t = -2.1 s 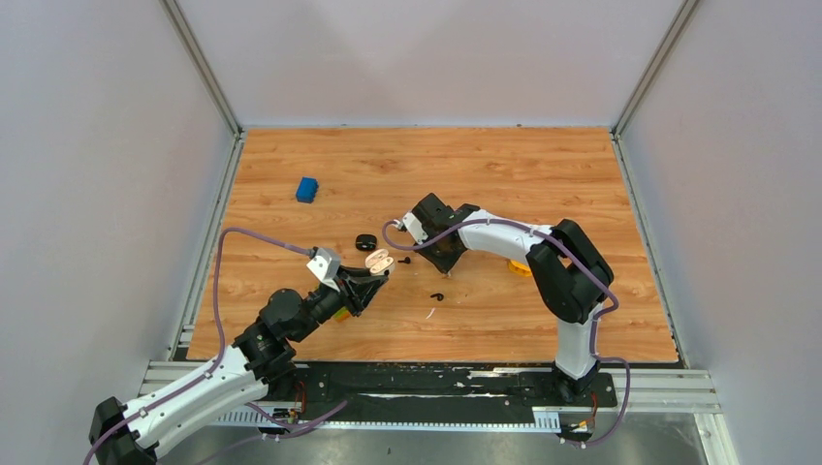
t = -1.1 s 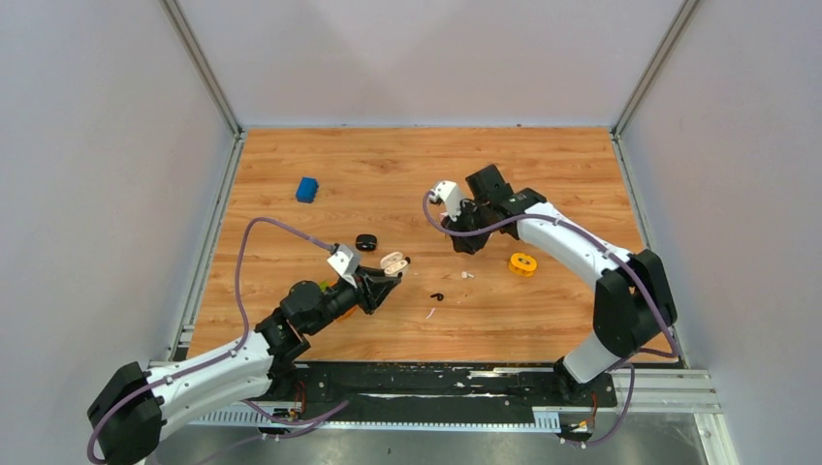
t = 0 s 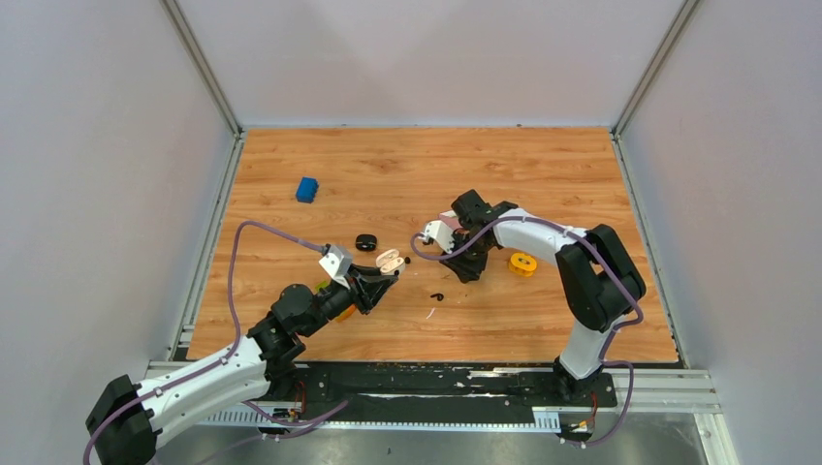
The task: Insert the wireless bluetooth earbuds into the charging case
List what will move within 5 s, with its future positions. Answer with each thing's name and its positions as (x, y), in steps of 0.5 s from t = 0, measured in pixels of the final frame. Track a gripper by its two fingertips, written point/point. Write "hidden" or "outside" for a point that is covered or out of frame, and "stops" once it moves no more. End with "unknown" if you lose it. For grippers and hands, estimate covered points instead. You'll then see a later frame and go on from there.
robot's right gripper: (462, 281)/(464, 273) (462, 280)/(464, 274) (461, 278)/(462, 273) (455, 263)/(455, 261) (445, 261)/(447, 258) (433, 263)/(440, 257) (430, 270)/(436, 264) (426, 275)/(430, 270) stops

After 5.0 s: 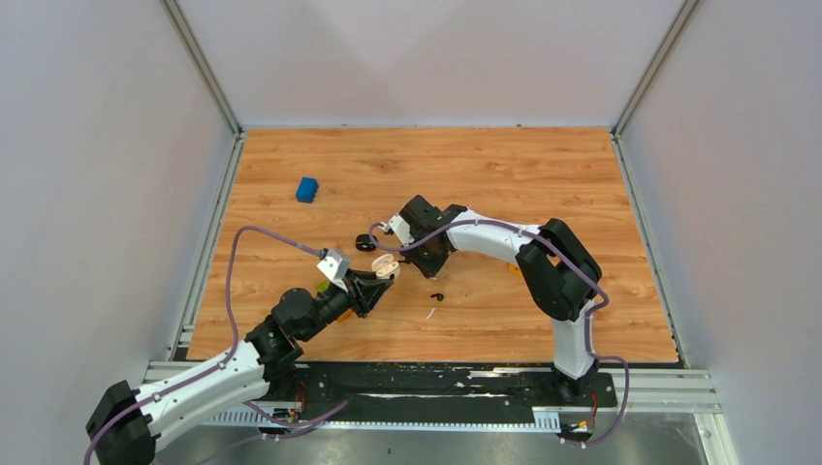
white charging case: (385, 267) (388, 263) (392, 251) (405, 235) (408, 233) (409, 230) (409, 230) (408, 229) (407, 229) (410, 232) (413, 235)
robot's left gripper: (386, 275)/(391, 279) (388, 272)/(394, 276) (392, 259)/(398, 261) (409, 242)/(415, 246) (411, 242)/(416, 245) (415, 236)/(420, 239) (415, 236)/(420, 239) (413, 236)/(418, 239) (412, 235)/(417, 238) (411, 235)/(417, 238) (417, 244)/(423, 249)
robot's right gripper: (429, 275)/(431, 271) (439, 254)/(442, 251) (428, 212)/(431, 209) (415, 204)/(418, 201) (411, 209)/(414, 206) (408, 209)/(411, 206) (408, 213)/(411, 209) (408, 213)/(411, 209) (409, 214)/(411, 211) (408, 220)/(413, 213) (424, 207)/(431, 194)

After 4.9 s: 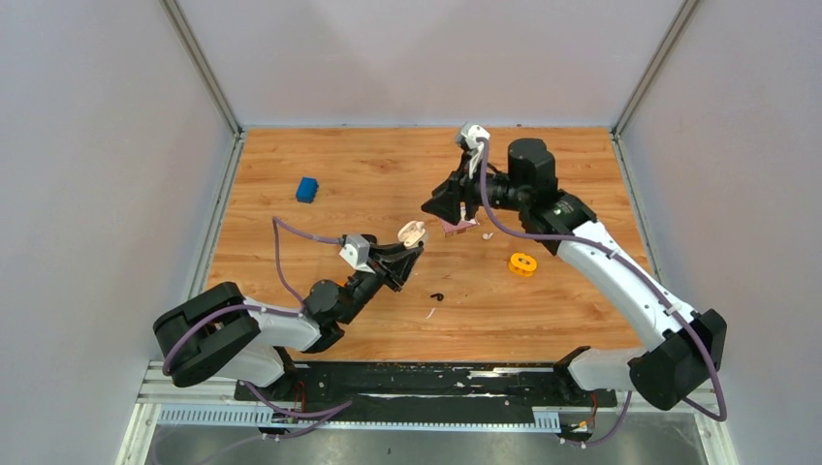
white charging case: (412, 234) (415, 248) (417, 262) (419, 274) (419, 274) (420, 274) (424, 282) (429, 291) (433, 297) hidden hidden
robot's left gripper: (416, 242)/(421, 246) (417, 264)/(422, 270) (415, 277)/(419, 284) (417, 282)/(421, 289) (417, 280)/(421, 287) (416, 280)/(420, 287) (416, 280)/(421, 287) (421, 289)/(425, 296) (429, 304)/(432, 312) stops
robot's right gripper: (421, 207)/(429, 194) (444, 257)/(444, 245) (437, 280)/(436, 265) (435, 279)/(435, 265) (434, 282)/(433, 272) (434, 284)/(433, 274) (434, 292)/(433, 284) (442, 290)/(439, 276) (450, 310)/(441, 294) (452, 312)/(443, 298) (449, 311)/(444, 303)

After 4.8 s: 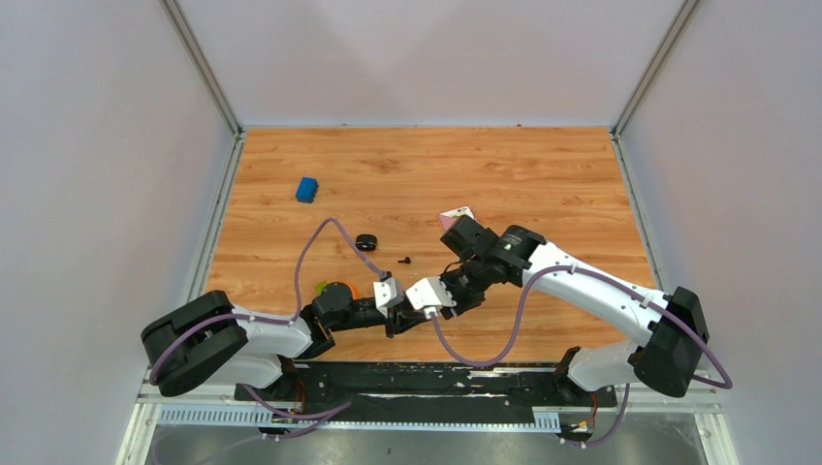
robot's left gripper: (432, 308)/(433, 316) (429, 303)/(431, 310) (422, 294)/(425, 301) (422, 290)/(425, 297) (429, 296)/(431, 303) (432, 299)/(434, 307) (432, 300)/(434, 308) (428, 294)/(430, 302) stops
robot's right gripper: (449, 312)/(444, 303) (443, 304)/(440, 297) (433, 294)/(433, 287) (426, 286)/(427, 273) (458, 293)/(458, 272) (448, 300)/(447, 278) (446, 302)/(444, 279) (483, 240)/(486, 232) (483, 220)/(487, 213) (490, 229)/(494, 222) (492, 240)/(496, 232)

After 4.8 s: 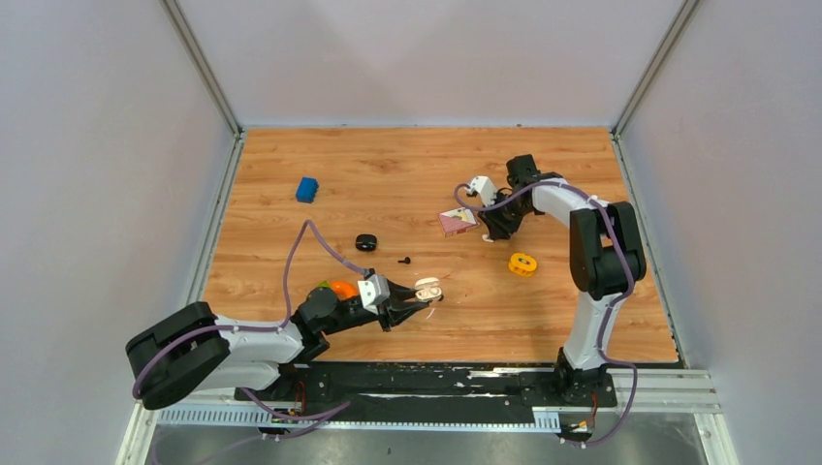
white earbud: (487, 238) (484, 239) (482, 241) (484, 248) (487, 255) (485, 257) (484, 257) (484, 257) (484, 258) (485, 262) hidden
robot's right gripper: (492, 237)/(496, 230) (487, 242)/(491, 233) (483, 238)/(487, 230) (484, 237)/(486, 232) (485, 246)/(487, 242) (481, 245)/(484, 236) (491, 254)/(489, 238) (490, 260)/(487, 247) (489, 259)/(487, 249) (489, 263)/(488, 256) (481, 263)/(481, 247)

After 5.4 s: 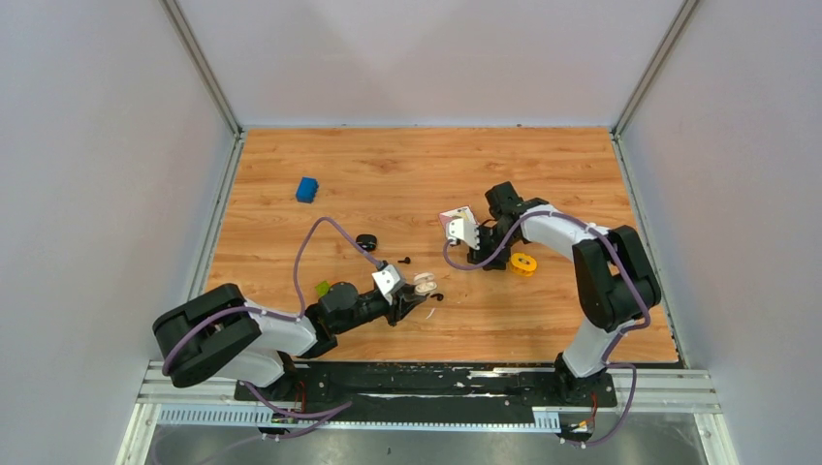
white charging case: (425, 284) (425, 284) (425, 284) (425, 283) (424, 283) (430, 274) (428, 262) (405, 258) (398, 264) stops
white earbud: hidden hidden (485, 259) (487, 264) (489, 268) (473, 271) (458, 272) (457, 273) (453, 274) hidden hidden
robot's left gripper: (422, 290)/(426, 296) (422, 290)/(425, 296) (421, 290)/(425, 296) (421, 289)/(425, 295) (421, 289)/(425, 295) (425, 289)/(429, 295) (430, 270)/(434, 274) (403, 264)/(409, 268) (397, 271)/(403, 275) stops
robot's right gripper: (485, 268)/(485, 253) (490, 260)/(490, 248) (490, 262)/(489, 249) (487, 260)/(486, 250) (488, 263)/(487, 257) (479, 254)/(479, 248) (461, 248)/(462, 242) (466, 276)/(465, 260) (463, 278)/(459, 262) (459, 277)/(456, 266) (457, 275)/(454, 268)

